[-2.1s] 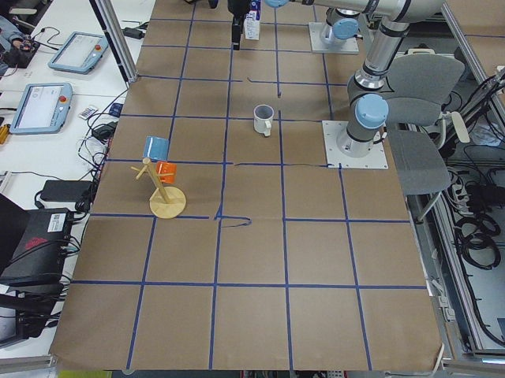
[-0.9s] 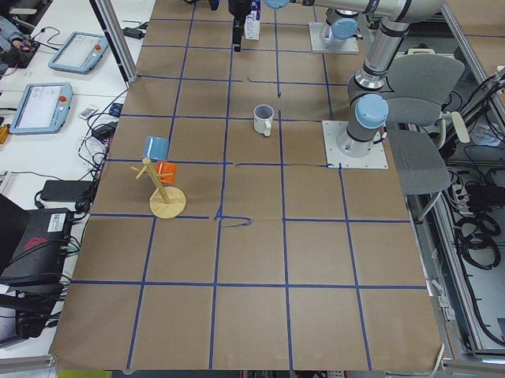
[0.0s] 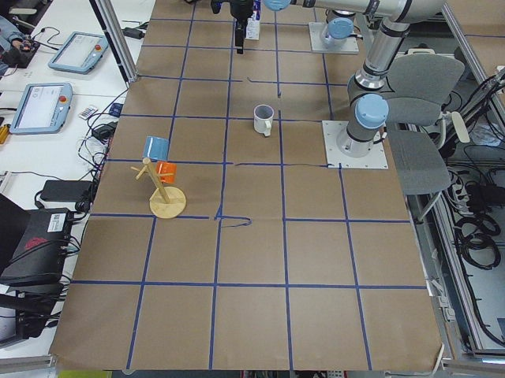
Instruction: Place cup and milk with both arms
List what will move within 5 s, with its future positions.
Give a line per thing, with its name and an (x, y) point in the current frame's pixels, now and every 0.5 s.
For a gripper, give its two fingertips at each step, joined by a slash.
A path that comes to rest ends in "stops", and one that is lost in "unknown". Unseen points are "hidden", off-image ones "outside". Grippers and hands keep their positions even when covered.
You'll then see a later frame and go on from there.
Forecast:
white mug: (264, 120) (264, 120) (264, 120) (264, 120) (264, 120) (263, 121) (250, 126) (238, 132) (231, 125) (229, 107) (227, 89)
blue and white milk carton: (252, 20) (252, 20) (252, 20) (252, 20) (252, 20) (252, 20) (250, 18) (249, 16) (246, 15) (243, 16) (241, 17)
robot's left gripper: (240, 55)/(243, 40) (242, 59)/(245, 44) (252, 71)/(252, 56) (263, 99)/(263, 85) (267, 113)/(268, 100) (265, 110)/(266, 107) (254, 104)/(254, 103) (244, 117)/(244, 117) (227, 127)/(228, 126) (222, 124)/(223, 123) (224, 86)/(224, 85)
robot's right gripper: outside outside outside (252, 0)/outside (253, 5)/outside (252, 7)/outside (252, 7)/(253, 0) (251, 5)/(252, 1) outside stops

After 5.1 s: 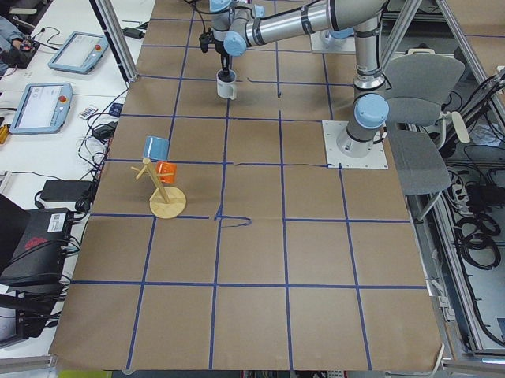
white mug: (226, 84) (238, 77) (247, 72) stops
blue and white milk carton: (240, 17) (239, 21) (239, 26) (240, 31) (241, 36) (242, 40) (244, 43) (246, 45) stops
robot's left gripper: (227, 75)/(227, 75) (242, 60)/(242, 59) (247, 65)/(246, 59) (236, 56)/(237, 43) (243, 53)/(247, 39) (238, 60)/(243, 45) (236, 62)/(241, 47) (237, 62)/(242, 47) (237, 62)/(242, 46) stops
robot's right gripper: outside outside outside outside (244, 13)/(244, 9) (243, 28)/(243, 24) (245, 33)/(246, 29) (246, 37)/(246, 33) (247, 39)/(247, 35) (243, 38)/(244, 29) (233, 15)/(235, 5)

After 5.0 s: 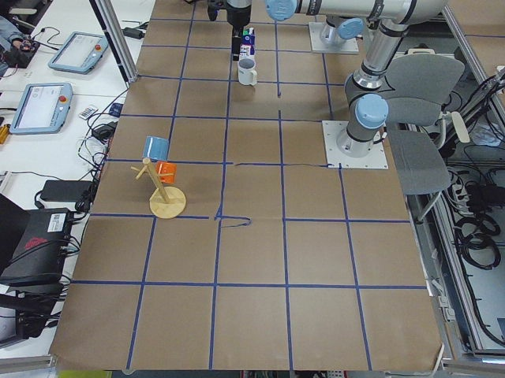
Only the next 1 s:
robot's right gripper: (233, 15)/(235, 5) outside outside

